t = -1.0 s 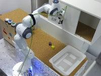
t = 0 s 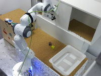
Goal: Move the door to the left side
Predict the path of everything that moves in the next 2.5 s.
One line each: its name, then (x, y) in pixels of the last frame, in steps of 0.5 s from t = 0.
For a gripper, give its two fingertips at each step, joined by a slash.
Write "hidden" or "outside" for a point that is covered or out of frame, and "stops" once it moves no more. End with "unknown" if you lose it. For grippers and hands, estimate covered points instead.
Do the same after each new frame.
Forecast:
white sliding door with black handle: (56, 12) (53, 10) (51, 9) stops
gripper: (54, 15)/(52, 15) (50, 14)/(49, 13) (48, 14)/(45, 14) (47, 14)/(43, 13) (45, 15)/(41, 13) (43, 19)/(39, 17)

